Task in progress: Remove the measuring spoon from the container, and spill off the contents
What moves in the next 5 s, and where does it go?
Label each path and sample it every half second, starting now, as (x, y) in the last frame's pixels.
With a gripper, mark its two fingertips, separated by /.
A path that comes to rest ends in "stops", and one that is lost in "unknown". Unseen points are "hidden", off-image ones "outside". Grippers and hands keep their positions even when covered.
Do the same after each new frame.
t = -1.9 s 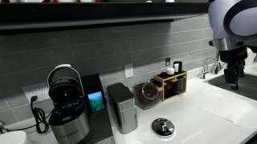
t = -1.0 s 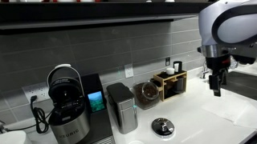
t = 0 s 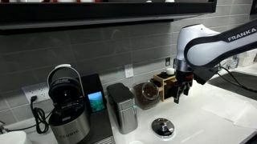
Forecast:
gripper: (185, 94)/(177, 102) (185, 94)/(177, 102) (180, 97)/(169, 101) (168, 99)/(154, 98) (166, 99)/(152, 97) (165, 101)/(152, 98) (159, 100)/(150, 96) (157, 99)/(151, 95) (155, 97)/(153, 96) (154, 95)/(153, 95) (153, 93)/(153, 93)

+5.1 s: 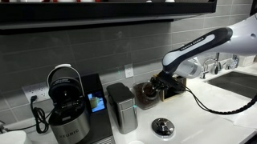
metal measuring spoon: (148, 95) (149, 94) (149, 94) (152, 93) (155, 95) (155, 98) (153, 109) (159, 109) (168, 106) (176, 107) (181, 107)
scoopful of coffee beans: (145, 95) (145, 95) (145, 95) (147, 95) (150, 96) (150, 98) (148, 110) (153, 109) (163, 107) (172, 107) (177, 107)
gripper: (153, 92)/(153, 92) (153, 91)/(153, 91) (156, 91)/(156, 91) (161, 90)/(160, 90) (164, 93)/(164, 92) (165, 96)/(165, 96) (162, 106)/(162, 106) (165, 107)/(164, 107) (177, 103)/(177, 103) (182, 106)/(182, 106) (188, 105)/(188, 105)

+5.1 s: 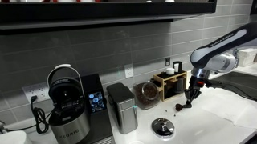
metal measuring spoon: (182, 107) (183, 106) (183, 105) (184, 104) (185, 103) (186, 102) (187, 100) (188, 97) (189, 104) stops
scoopful of coffee beans: (178, 107) (177, 108) (176, 109) (175, 112) stops
gripper: (188, 104)/(188, 104) (188, 104)/(188, 104) (189, 103)/(188, 104) (190, 102)/(190, 103) (190, 101)/(189, 102) (191, 101)/(191, 101) (192, 98)/(192, 99) (193, 95)/(193, 96) (194, 102)/(194, 103) (192, 106)/(192, 106) (193, 102)/(193, 102)

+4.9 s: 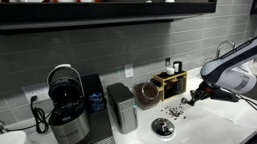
metal measuring spoon: (187, 102) (190, 104) (191, 104) (193, 104) (196, 105) stops
gripper: (192, 102)/(192, 102) (195, 105)/(195, 105) (195, 105)/(195, 105) (194, 107)/(194, 107) (193, 108)/(193, 107) (194, 108)/(193, 108) (197, 111)/(191, 105) (208, 110)/(195, 102) (212, 100)/(197, 94) (208, 89)/(193, 87) (200, 79)/(189, 82)

